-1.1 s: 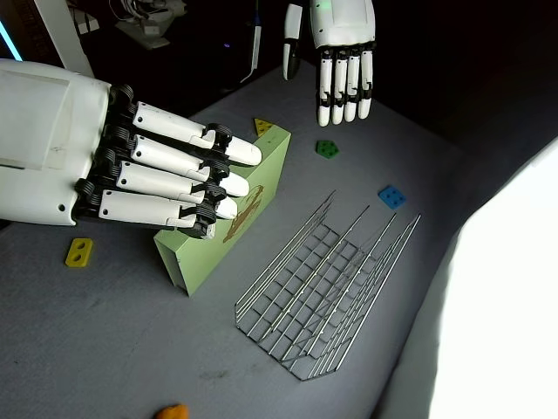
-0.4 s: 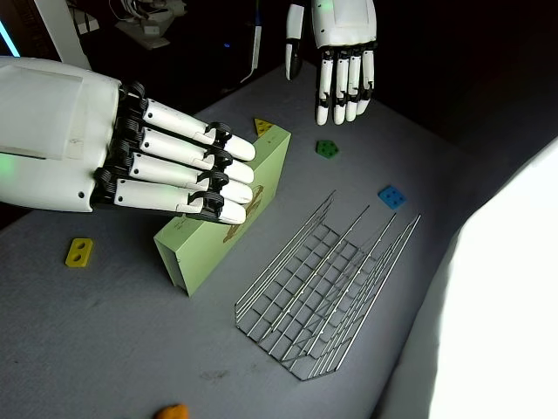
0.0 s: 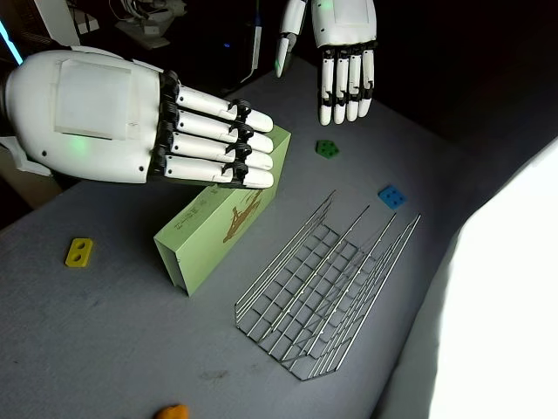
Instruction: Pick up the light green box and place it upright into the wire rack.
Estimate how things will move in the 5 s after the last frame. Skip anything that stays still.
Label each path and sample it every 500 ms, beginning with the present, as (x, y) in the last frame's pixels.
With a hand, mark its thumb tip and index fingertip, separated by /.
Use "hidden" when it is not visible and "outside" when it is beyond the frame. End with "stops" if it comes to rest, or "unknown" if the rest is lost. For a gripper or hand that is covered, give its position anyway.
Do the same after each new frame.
light green box: (223, 208) (223, 208) (223, 208) (223, 208) (223, 208) (220, 203) (222, 195) (250, 177) (275, 188) (287, 209) (293, 207)
left robot hand: (170, 122)/(272, 125) (203, 122)/(303, 131) (210, 134)/(305, 146) (212, 148)/(301, 163) (213, 163)/(296, 181) (216, 166)/(275, 181) (221, 158)/(260, 170) (234, 117)/(290, 136) (262, 131)/(314, 147) (282, 163)/(326, 179) (292, 167)/(331, 183)

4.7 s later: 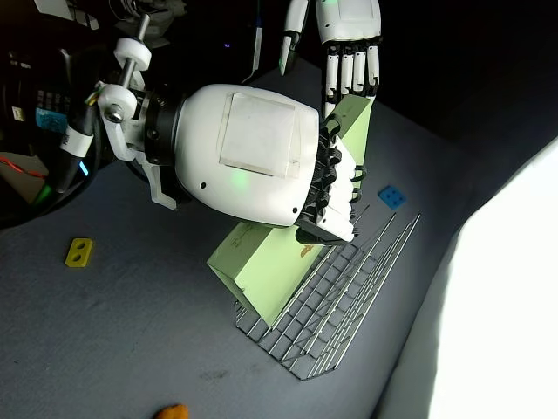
light green box: (293, 212) (293, 204) (294, 201) (296, 205) (297, 213) (298, 225) (298, 238) (298, 246) (299, 246) stops
left robot hand: (292, 170)/(331, 188) (292, 165)/(331, 179) (293, 163)/(331, 177) (295, 168)/(330, 184) (296, 175)/(330, 192) (296, 187)/(332, 204) (296, 198)/(334, 216) (296, 205)/(335, 223) (295, 206)/(346, 223) (292, 203)/(369, 222) (280, 204)/(392, 227)

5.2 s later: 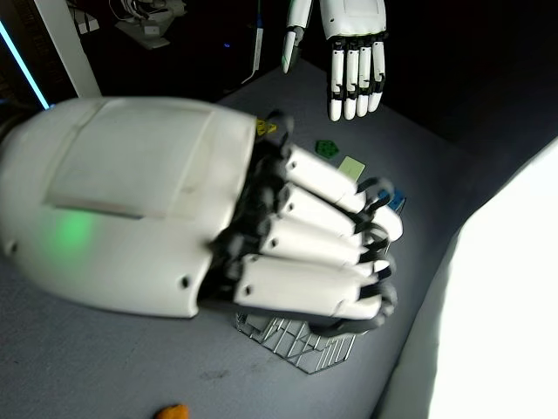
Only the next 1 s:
left robot hand: (275, 205)/(401, 229) (157, 240)/(276, 264) (100, 240)/(224, 255)

